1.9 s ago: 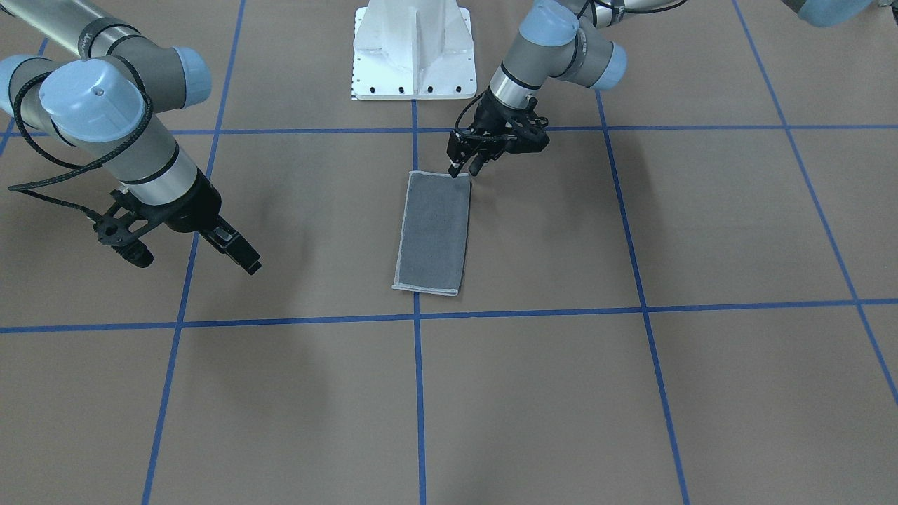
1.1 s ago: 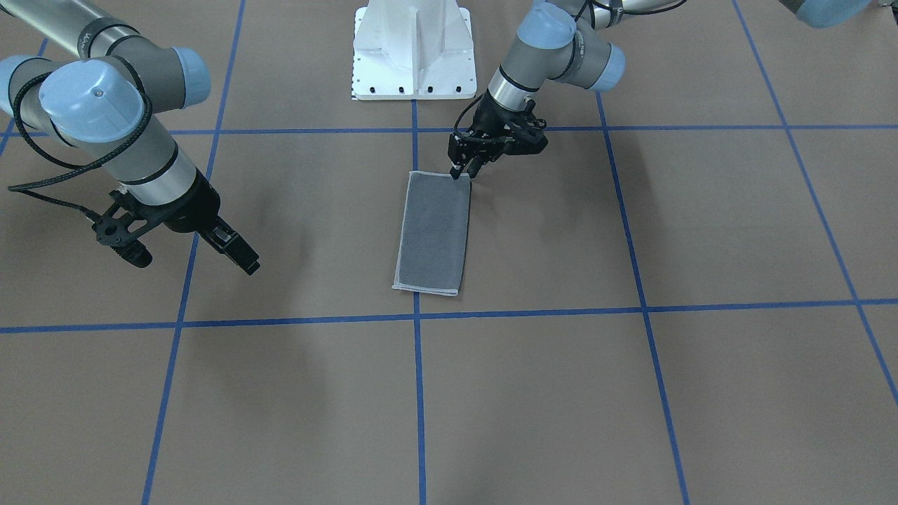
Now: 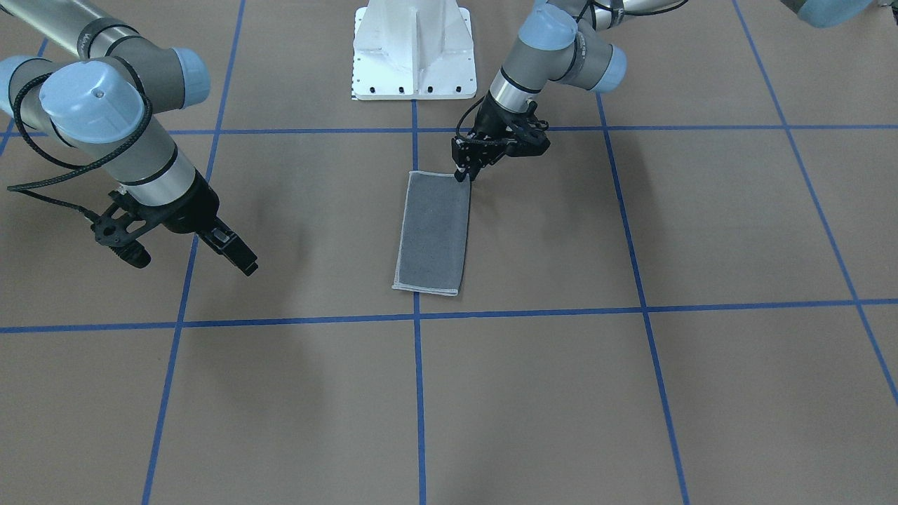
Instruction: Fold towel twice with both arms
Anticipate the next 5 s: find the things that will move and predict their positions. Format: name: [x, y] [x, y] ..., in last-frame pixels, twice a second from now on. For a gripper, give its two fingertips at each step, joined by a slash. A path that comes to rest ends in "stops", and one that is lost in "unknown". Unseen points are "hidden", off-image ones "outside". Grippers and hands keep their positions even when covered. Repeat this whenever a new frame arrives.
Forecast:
grey towel with pink inner side: [432, 233] [432, 233] [432, 234] [431, 243] [428, 255] [428, 263] [428, 271] stops
robot's left gripper: [467, 180]/[457, 181] [463, 180]/[461, 181] [459, 178]/[458, 178] [450, 188]/[449, 188] [432, 216]/[432, 217] [419, 255]/[419, 255] [428, 280]/[427, 280] [427, 287]/[427, 287] [430, 302]/[429, 303] [446, 306]/[409, 320] [446, 296]/[402, 311]
robot's right gripper: [253, 271]/[218, 243] [252, 271]/[218, 243] [249, 270]/[216, 242] [240, 266]/[205, 239] [236, 266]/[201, 239] [233, 265]/[199, 238] [233, 265]/[199, 238] [234, 265]/[199, 238] [234, 264]/[200, 237] [237, 264]/[202, 237] [272, 257]/[236, 232]

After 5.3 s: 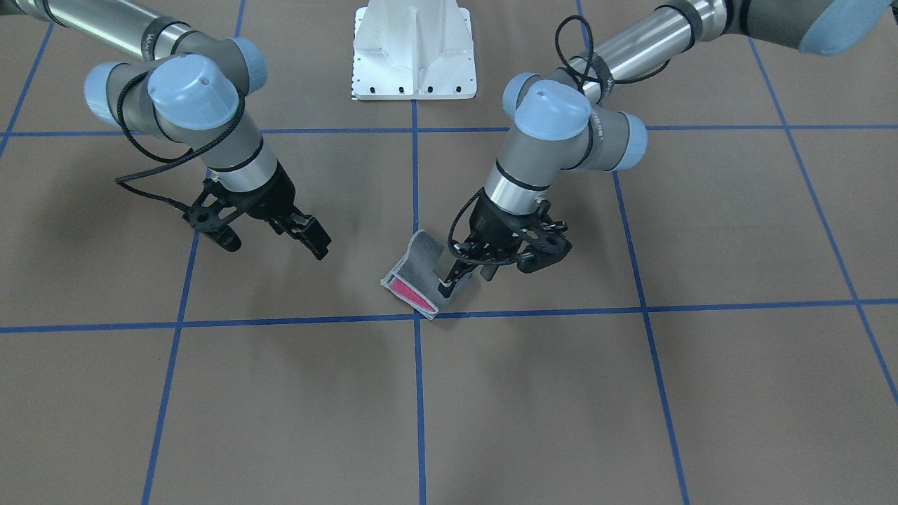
robot's left gripper: [481, 281]/[441, 295] [548, 247]/[513, 258] stops
robot's right gripper: [321, 256]/[285, 233] [394, 271]/[357, 251] [438, 272]/[402, 262] [428, 268]/[396, 269] [417, 271]/[391, 274] [413, 272]/[391, 276] [410, 275]/[391, 278] [409, 276]/[392, 279] [400, 277]/[400, 277] [402, 277]/[402, 277] [397, 285]/[397, 285]

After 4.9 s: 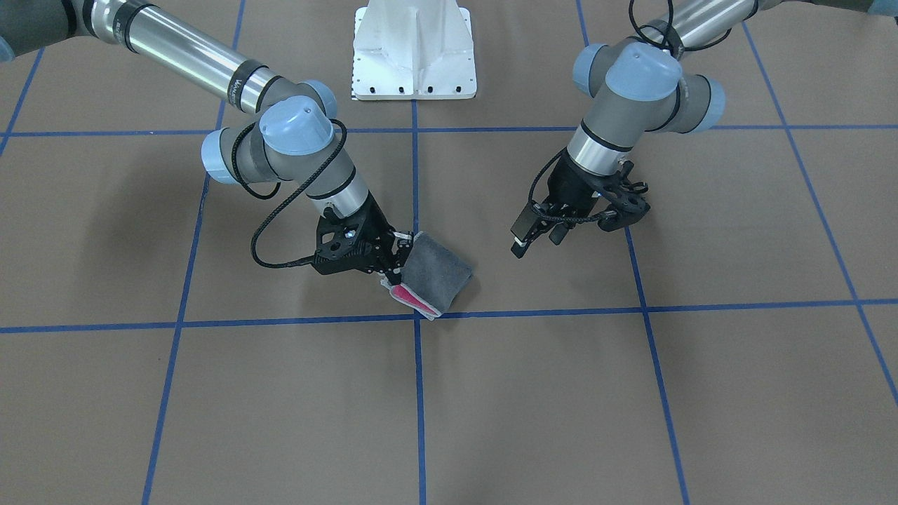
robot's left gripper: [551, 244]/[516, 255] [551, 244]/[515, 255] [550, 244]/[514, 255] [536, 247]/[501, 259] [516, 250]/[481, 263] [470, 242]/[437, 251] [449, 250]/[423, 253] [451, 267]/[429, 269] [442, 274]/[419, 276] [445, 280]/[420, 282] [448, 281]/[422, 283]
robot's right gripper: [399, 282]/[399, 282] [391, 288]/[390, 288] [387, 290]/[386, 290] [383, 292]/[383, 292] [386, 290]/[352, 296] [315, 288]/[268, 299] [253, 290]/[206, 298] [245, 290]/[198, 298] stops

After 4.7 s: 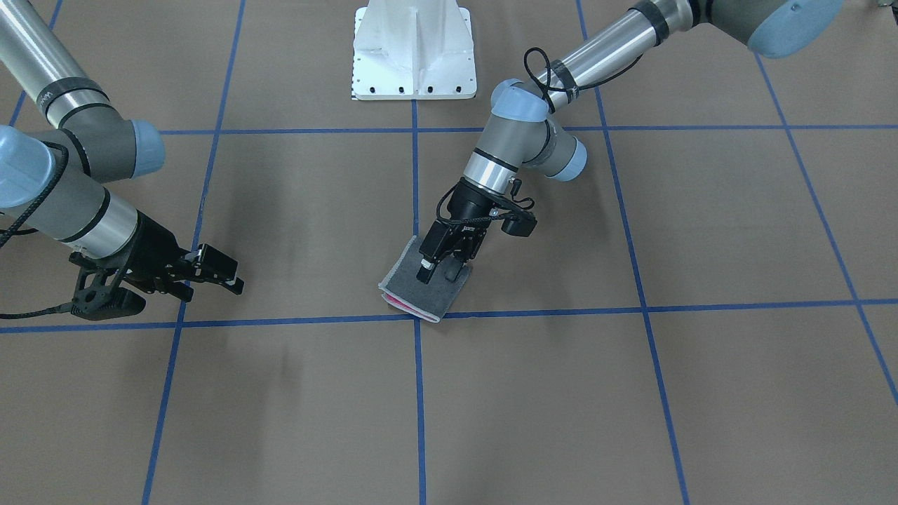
robot's left gripper: [447, 281]/[421, 282] [448, 280]/[422, 282] [447, 278]/[420, 280] [441, 268]/[413, 268] [439, 265]/[411, 265] [436, 262]/[409, 262] [439, 250]/[412, 248] [532, 221]/[506, 216] [706, 216]/[670, 212] [842, 213]/[785, 211] outside/[843, 174]
robot's right gripper: [241, 290]/[195, 297] [239, 289]/[193, 297] [238, 287]/[191, 295] [237, 287]/[190, 295] [235, 288]/[188, 295] [234, 287]/[188, 295] [223, 290]/[177, 296] [144, 295]/[97, 300] [16, 295]/outside outside outside

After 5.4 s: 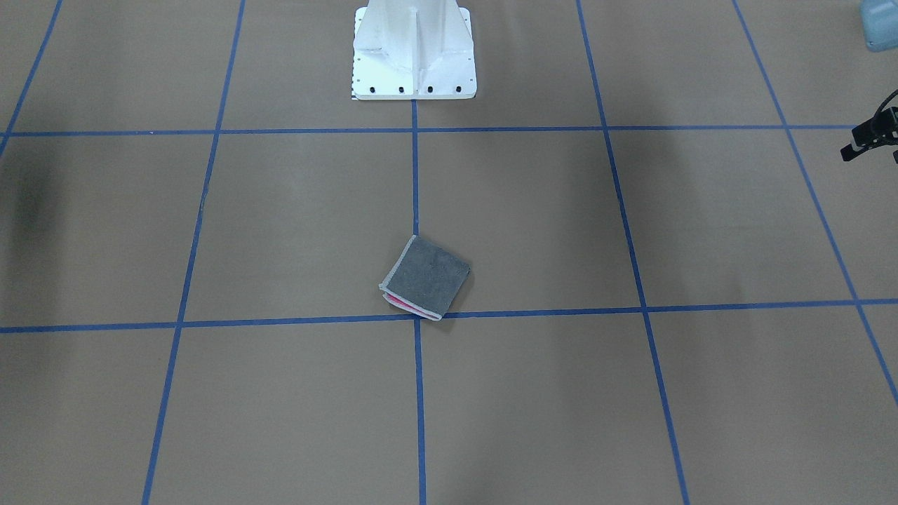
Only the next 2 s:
robot's left gripper: [894, 161]/[845, 157] [897, 158]/[849, 156] [897, 159]/[850, 157] outside/[850, 157] outside/[868, 161]

